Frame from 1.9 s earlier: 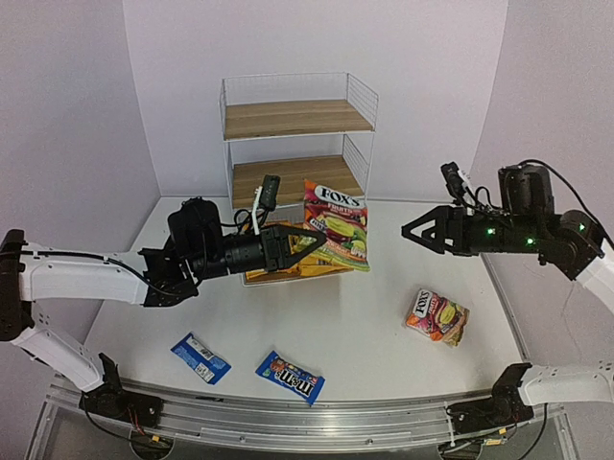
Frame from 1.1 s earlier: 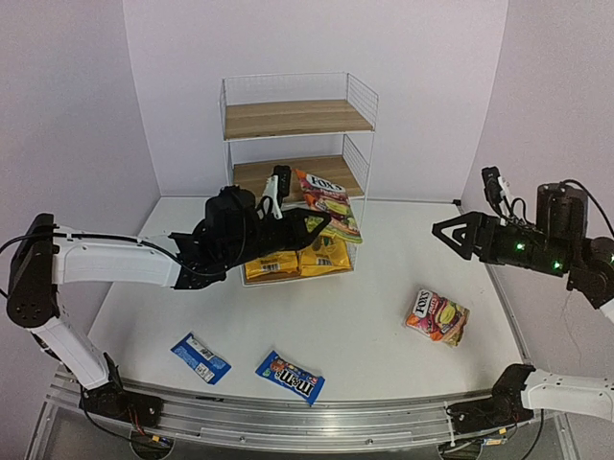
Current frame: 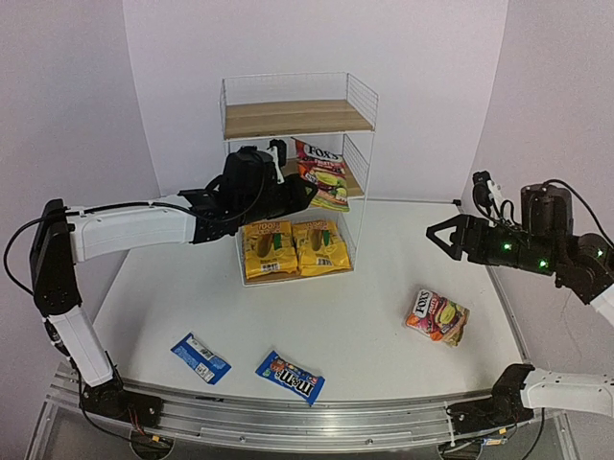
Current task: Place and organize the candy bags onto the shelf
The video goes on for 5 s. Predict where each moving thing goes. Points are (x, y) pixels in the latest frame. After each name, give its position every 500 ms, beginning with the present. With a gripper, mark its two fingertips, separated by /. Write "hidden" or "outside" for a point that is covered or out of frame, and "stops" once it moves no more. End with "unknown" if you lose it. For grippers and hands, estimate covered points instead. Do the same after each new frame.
Fox's fruit candy bag: (437, 317) (437, 317) (437, 317) (437, 317) (437, 317) (437, 317) (437, 317) (437, 317) (435, 317) (427, 301) (384, 290)
robot's left gripper: (308, 191)/(313, 190) (306, 197)/(310, 194) (312, 186)/(316, 183) (313, 183)/(320, 176) (308, 191)/(327, 174) (297, 195)/(327, 170) (304, 231)/(342, 214) (288, 323)/(321, 325) (290, 319)/(322, 321) (302, 321)/(334, 321) (328, 297)/(354, 281)
robot's right gripper: (429, 231)/(451, 237) (428, 231)/(450, 237) (428, 231)/(450, 239) (432, 232)/(453, 240) (435, 232)/(455, 240) (433, 233)/(454, 244) (434, 275)/(469, 287) (450, 310)/(481, 328) (448, 319)/(461, 335) (446, 300)/(446, 301) (402, 276)/(402, 277)

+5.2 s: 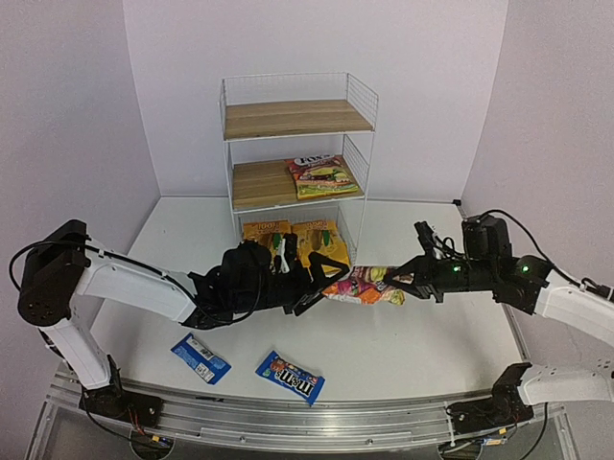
Fox's fruit candy bag: (364, 286) (352, 276) (348, 266) (342, 260) (336, 254) (331, 250) (327, 248) (311, 226) (289, 180) (273, 174) (259, 172)
robot's left gripper: (324, 290)/(345, 268) (333, 285)/(339, 262) (330, 271)/(332, 265) (328, 241)/(331, 241) (322, 243)/(324, 245) (321, 247)/(323, 250) (314, 241)/(324, 246) (189, 236)/(219, 216) (143, 270)/(176, 248) (147, 276)/(179, 255) (146, 279)/(177, 258)
robot's right gripper: (386, 279)/(386, 279) (366, 268)/(366, 268) (369, 273)/(379, 282) (368, 266)/(366, 283) (363, 249)/(356, 263) (349, 247)/(344, 257) (345, 250)/(344, 253) (325, 221)/(325, 224) (300, 182)/(301, 186) (278, 174)/(280, 177) (261, 169)/(264, 172)

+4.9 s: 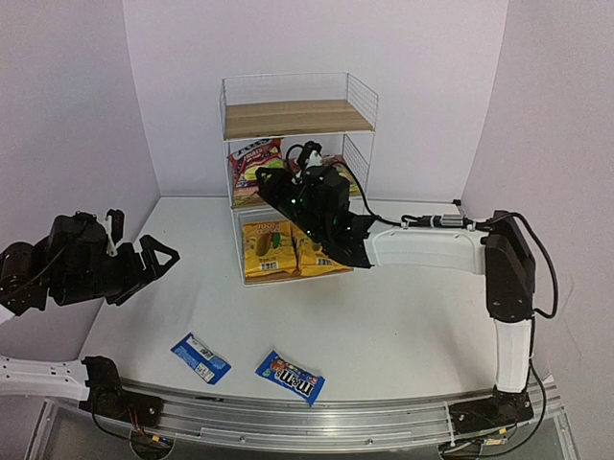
Fox's fruit candy bag: (259, 172) (257, 173) (261, 174) (262, 180) (264, 181) (268, 182) (268, 182) (267, 182) (264, 181) stops
robot's left gripper: (147, 279)/(177, 257) (146, 278)/(178, 258) (146, 278)/(178, 258) (150, 277)/(181, 257) (153, 275)/(184, 256) (157, 274)/(189, 256) stops
robot's right gripper: (263, 172)/(265, 174) (257, 169)/(260, 171) (255, 168)/(265, 174) (255, 175)/(275, 186) (260, 170)/(285, 187) (275, 174)/(301, 191) (282, 186)/(301, 196) (279, 189)/(297, 196) (270, 184)/(287, 189) (266, 185)/(282, 190) (264, 219)/(289, 219)

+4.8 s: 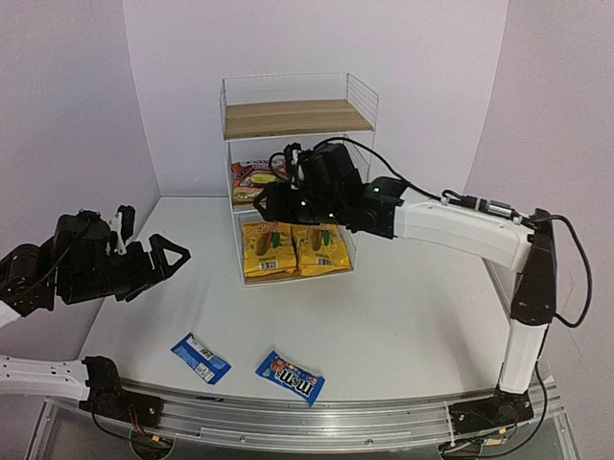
blue M&M's bag: (290, 378) (290, 378) (290, 378) (290, 378) (277, 339) (295, 178) (327, 104) (339, 101) (338, 110) hidden (339, 111)
robot's left gripper: (158, 274)/(188, 256) (167, 292)/(200, 275) (172, 317)/(205, 299) (175, 320)/(207, 302) (174, 320)/(205, 300) (173, 319)/(205, 299) (174, 319)/(206, 300) (175, 318)/(208, 300) (174, 317)/(207, 298) (172, 317)/(204, 297) (169, 322)/(200, 300)
robot's right gripper: (257, 203)/(280, 206) (297, 308)/(327, 294) (297, 397)/(319, 366) (301, 388)/(311, 375) (297, 369)/(301, 364) (294, 201)/(300, 199) (338, 108)/(343, 108) (343, 112)/(356, 112) (339, 110)/(355, 109) (326, 106)/(352, 105) (323, 81)/(364, 80)

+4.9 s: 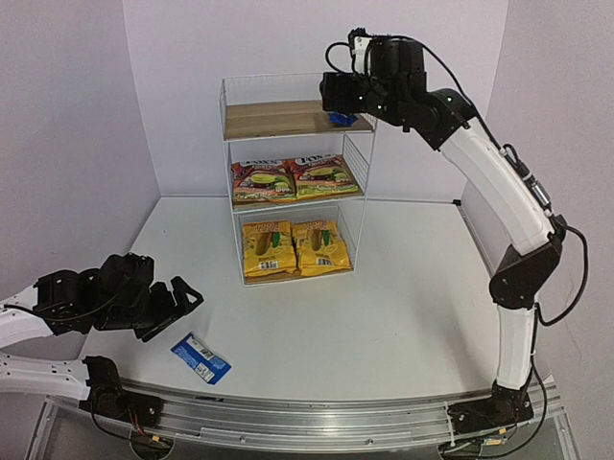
blue M&M's bag: (201, 358) (201, 358) (201, 358) (201, 358) (211, 355) (222, 357) (249, 357) (267, 345) (270, 345) stops
robot's left gripper: (169, 321)/(201, 299) (161, 336)/(193, 312) (171, 363)/(204, 342) (181, 364)/(203, 343) (196, 352)/(211, 341) (211, 348)/(219, 344) (255, 362)/(259, 358) (275, 335)/(278, 330) (274, 339)/(277, 333) stops
robot's right gripper: (322, 87)/(361, 87) (256, 172)/(297, 143) (290, 302)/(320, 277) (299, 306)/(330, 283) (305, 308)/(337, 285) (310, 319)/(338, 295) (311, 361)/(318, 324) (298, 381)/(287, 341) (286, 369)/(273, 331) (283, 362)/(271, 323) (272, 349)/(271, 345)

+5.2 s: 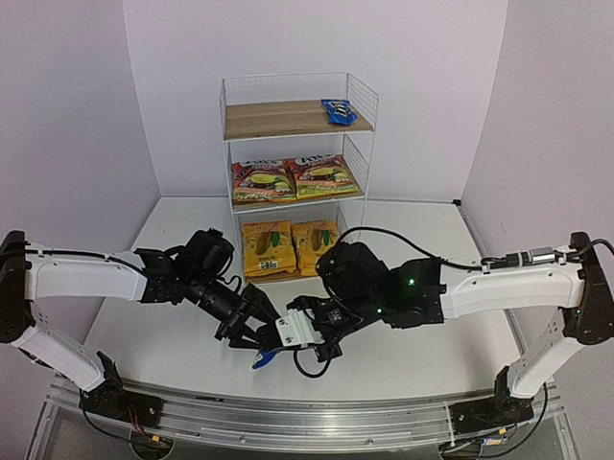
blue M&M's bag: (272, 346) (287, 315) (307, 289) (298, 281) (292, 277) (285, 269) (289, 258) (294, 251) (296, 207) (289, 123) (271, 97)
robot's left gripper: (271, 348)/(288, 328) (244, 292)/(274, 271) (267, 277)/(274, 276) (289, 284)/(291, 281) (291, 281)/(291, 280) (282, 271)/(285, 268) (287, 262)/(289, 259) (289, 257)/(291, 253) (261, 254)/(281, 230) (178, 248)/(199, 221) (183, 274)/(210, 251)
robot's right gripper: (272, 348)/(272, 348) (298, 284)/(298, 283) (307, 268)/(307, 268) (297, 256)/(297, 256) (292, 244)/(296, 251) (319, 244)/(327, 253) (309, 280)/(318, 285) (302, 276)/(303, 277) (302, 253)/(303, 253) (287, 123)/(287, 124) (270, 117)/(270, 118)

